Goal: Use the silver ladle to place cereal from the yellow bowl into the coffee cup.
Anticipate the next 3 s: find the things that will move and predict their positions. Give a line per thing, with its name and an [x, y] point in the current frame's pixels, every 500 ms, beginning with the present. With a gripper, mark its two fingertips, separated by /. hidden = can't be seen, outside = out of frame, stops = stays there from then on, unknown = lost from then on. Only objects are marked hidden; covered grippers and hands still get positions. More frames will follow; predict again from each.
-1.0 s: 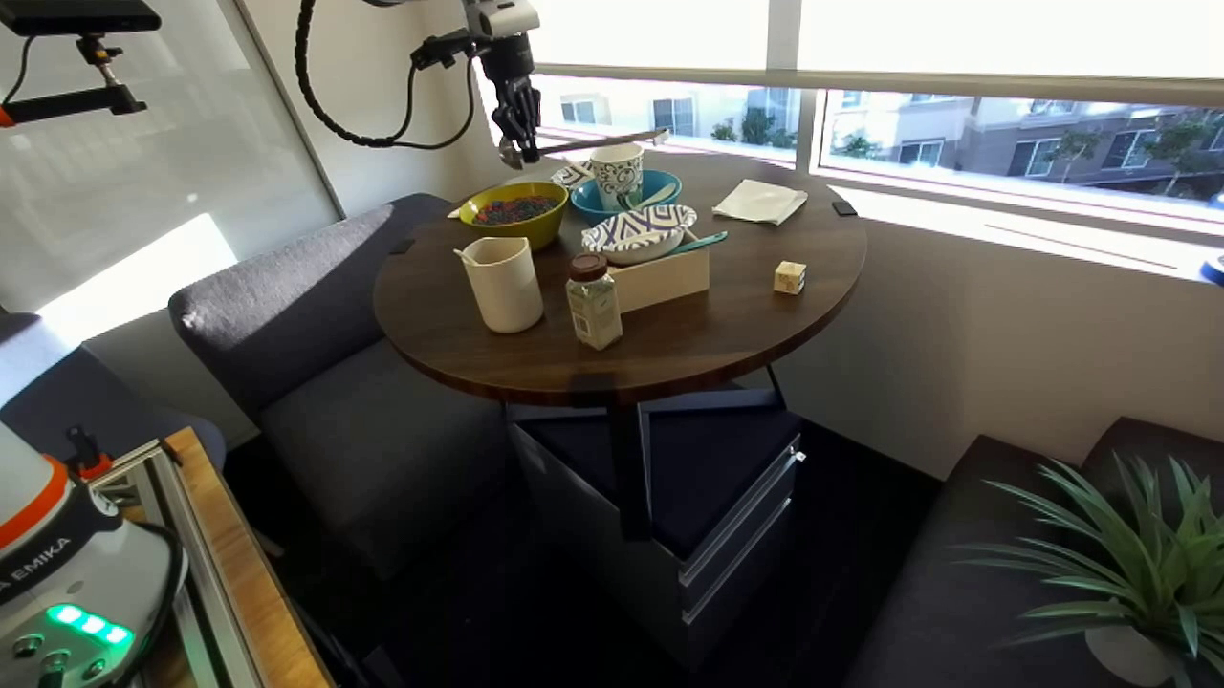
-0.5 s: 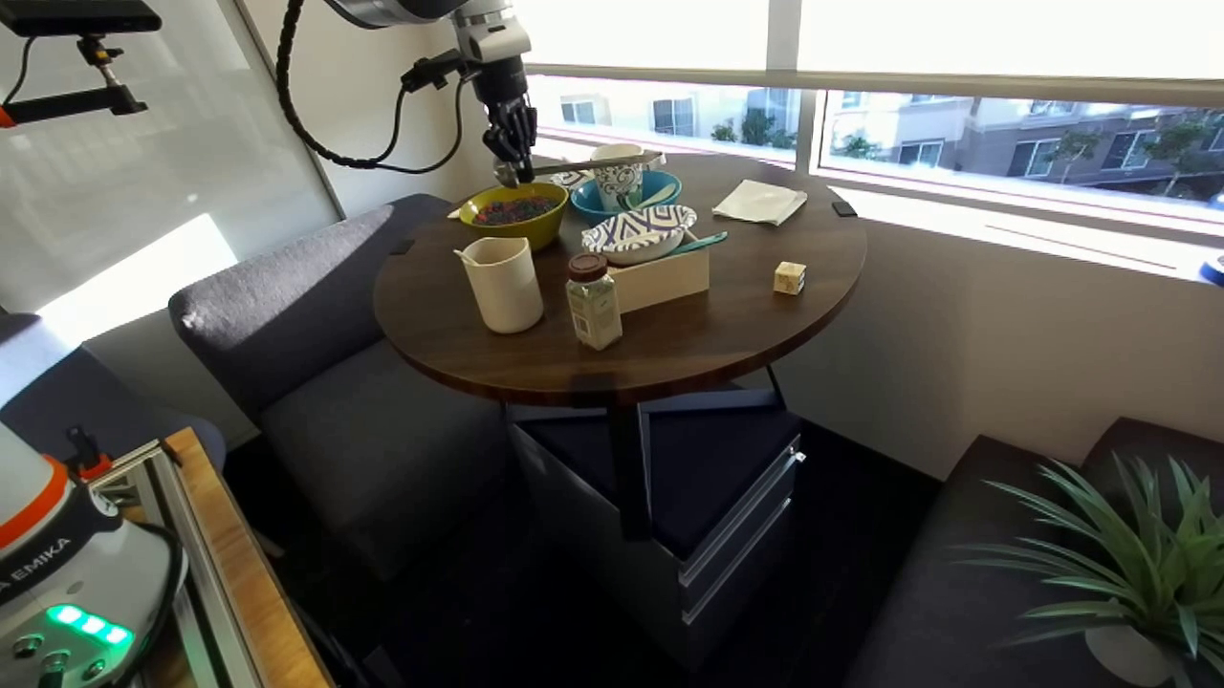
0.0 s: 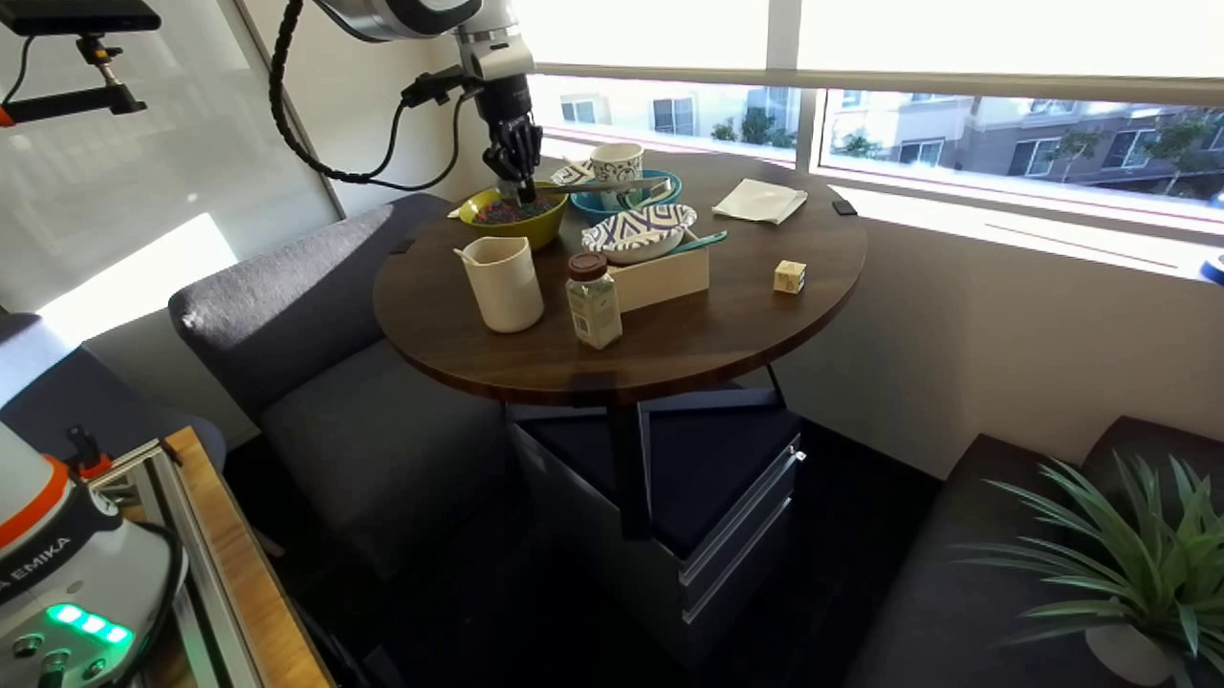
silver ladle: [578, 187] [580, 198] [582, 207] stops
gripper: [529, 202]/[530, 202] [531, 212]/[532, 212] [534, 221]/[535, 220] [527, 213]/[540, 200] [508, 174]/[528, 152] [477, 141]/[481, 133] [446, 64]/[442, 85]

